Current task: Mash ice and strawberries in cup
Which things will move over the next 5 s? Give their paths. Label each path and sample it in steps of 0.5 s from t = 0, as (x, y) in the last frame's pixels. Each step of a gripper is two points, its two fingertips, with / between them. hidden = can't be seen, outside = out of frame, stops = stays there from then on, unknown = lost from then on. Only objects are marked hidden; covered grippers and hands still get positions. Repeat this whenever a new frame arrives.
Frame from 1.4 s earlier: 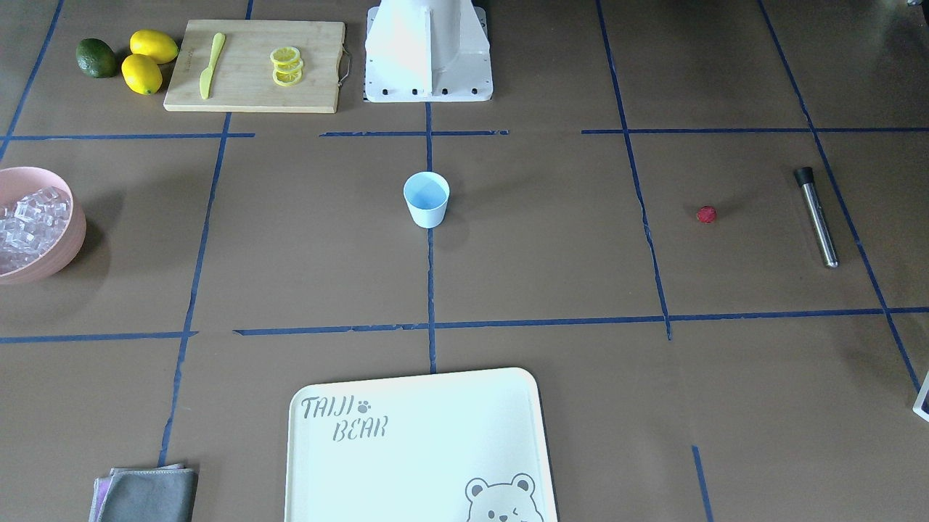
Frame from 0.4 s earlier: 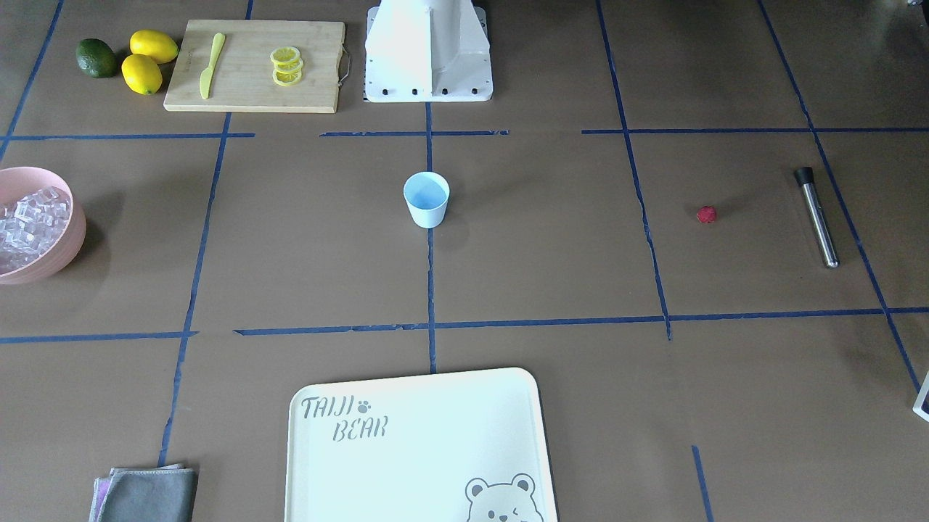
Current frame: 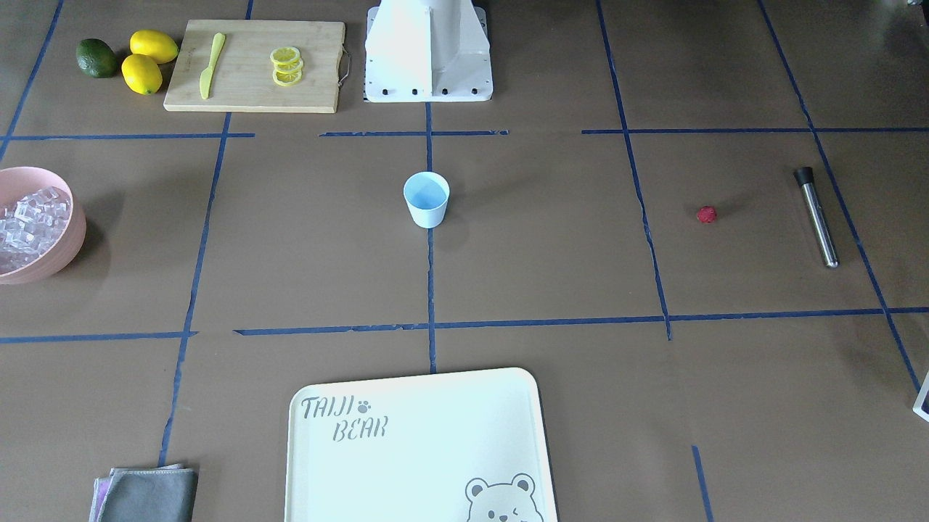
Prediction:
clear ice cube: (45, 215) (45, 215) (45, 215) (45, 215) (45, 215) (45, 215) (45, 215) (45, 215) (47, 214) (53, 212) (95, 205)
robot's right gripper: outside outside outside outside (29, 191)/outside (50, 202)/(6, 190) (54, 209)/(12, 196) (52, 212)/(13, 199) (46, 212)/(22, 204) (45, 214)/(34, 211) (71, 204)/(59, 202)

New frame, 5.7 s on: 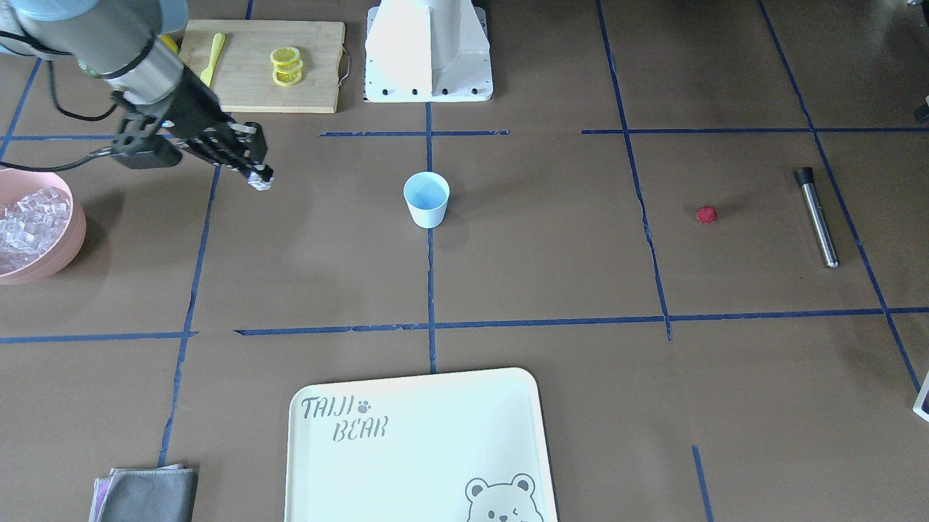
clear ice cube: (260, 180) (392, 168) hidden hidden hidden hidden hidden hidden hidden hidden hidden
robot's right gripper: (273, 179)/(262, 179) (411, 167)/(400, 166) (429, 168)/(418, 167) (439, 173)/(406, 170) (414, 174)/(373, 169) (264, 177)/(221, 174) (117, 187)/(61, 192) (29, 208)/outside (20, 213)/outside (39, 203)/outside (44, 203)/outside

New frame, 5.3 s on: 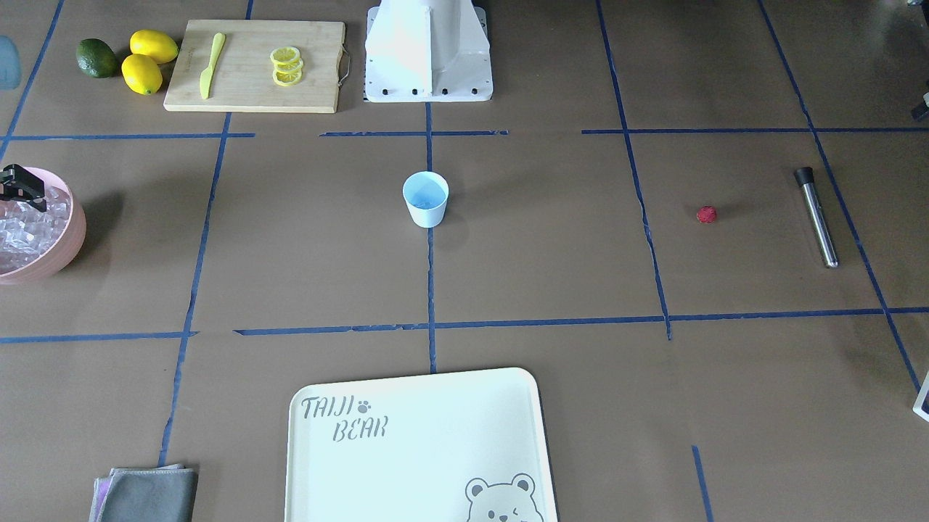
clear ice cube: (28, 213) (27, 215) (26, 217) (25, 219) (18, 210) (10, 200) (37, 186) (162, 174) (273, 175) (383, 176) hidden
robot's right gripper: (45, 206)/outside (45, 210)/outside (43, 213)/(0, 222) (38, 215)/(3, 223) (24, 218)/(7, 222) (13, 206)/outside (43, 175)/(25, 179) (189, 166)/(173, 168) (354, 156)/(339, 157) (434, 169)/(419, 169) (446, 179)/(432, 179)

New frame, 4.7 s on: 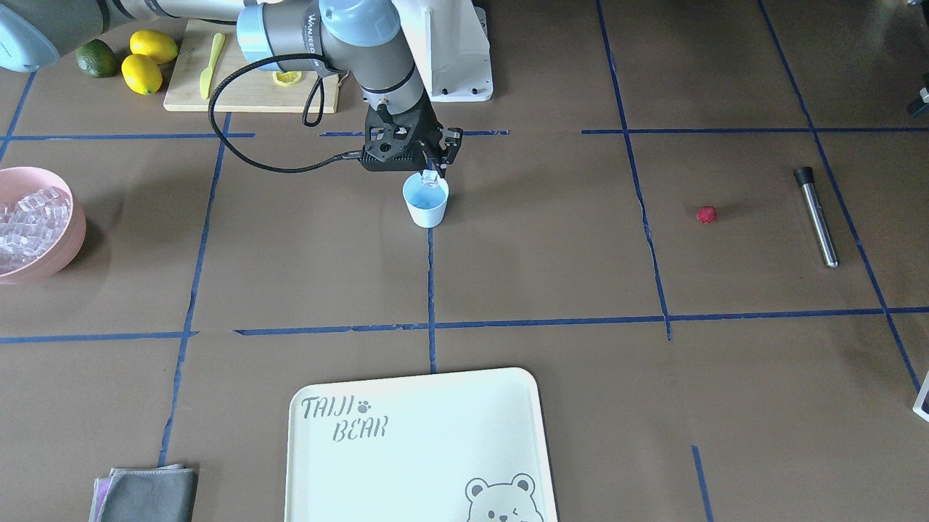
robot's right gripper: (444, 176)/(430, 176) (445, 180)/(430, 179) (448, 175)/(401, 175) (343, 172)/(292, 176) (168, 185)/(113, 195) (49, 218)/outside (29, 226)/outside (28, 229)/outside (36, 227)/outside (44, 227)/outside (42, 230)/outside

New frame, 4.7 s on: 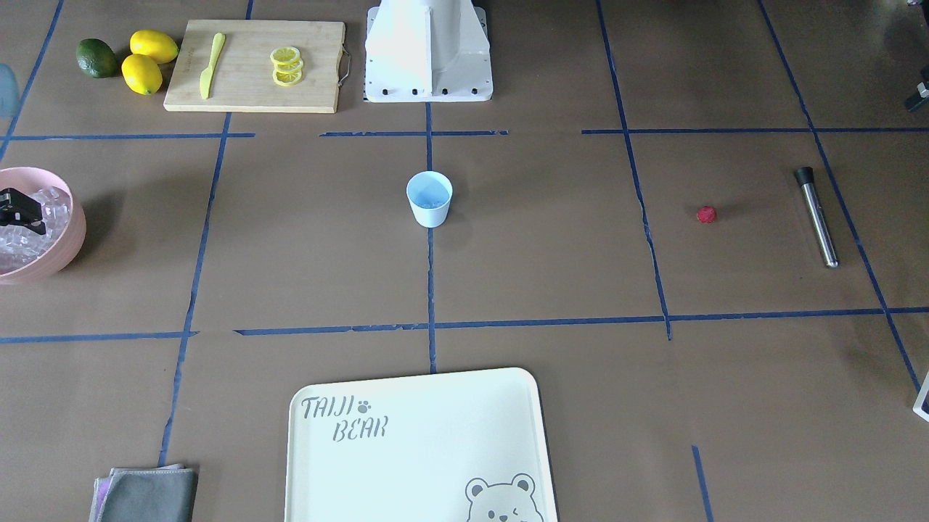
clear ice cube: (25, 233) (26, 228) (27, 222) (67, 210) (237, 177) (337, 164) (383, 167) (425, 170) hidden hidden hidden
robot's left gripper: outside/(906, 111) outside/(906, 110) outside/(906, 110) outside/(906, 110) outside/(906, 110) outside/(902, 108) outside/(900, 108) outside/(900, 107) outside/(900, 107) outside/(900, 108) (874, 139)/(830, 128)
robot's right gripper: (44, 228)/outside (38, 233)/(2, 242) (31, 233)/(14, 238) (66, 206)/(48, 210) (246, 175)/(229, 176) (402, 159)/(386, 159) (439, 169)/(424, 168) (439, 173)/(425, 173) (438, 180)/(421, 179) (448, 175)/(400, 173) (354, 174)/(303, 171)

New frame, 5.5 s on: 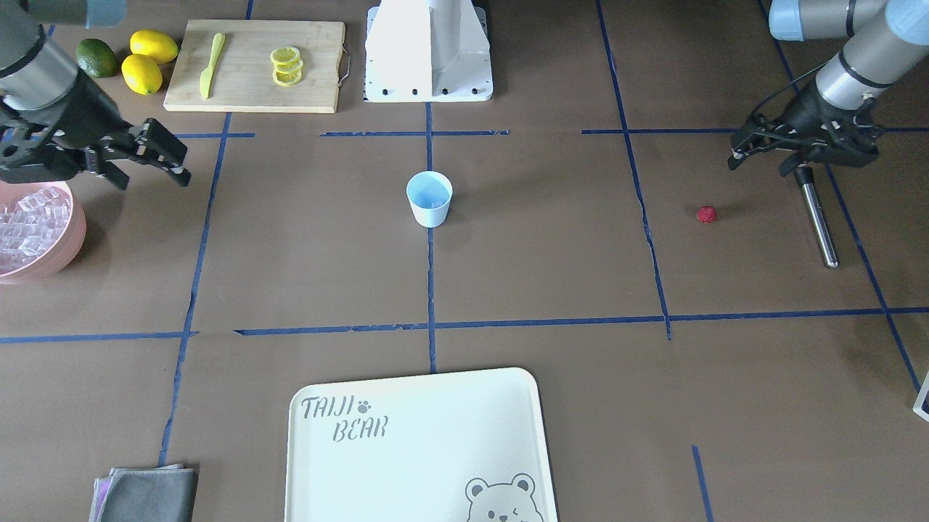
red strawberry: (705, 215) (705, 215) (705, 215) (705, 215) (705, 215) (705, 215) (706, 215) (708, 216) (697, 209) (596, 202) (492, 194)
robot's left gripper: (779, 173)/(732, 167) (749, 182)/(703, 177) (736, 205)/(690, 203) (730, 218)/(685, 218) (731, 218)/(687, 218) (732, 217)/(687, 218) (731, 218)/(688, 218) (724, 219)/(690, 219) (697, 212)/(682, 212) (579, 190)/(564, 189) (459, 183)/(443, 182)
robot's right gripper: (188, 182)/(131, 185) (43, 176)/outside outside stops

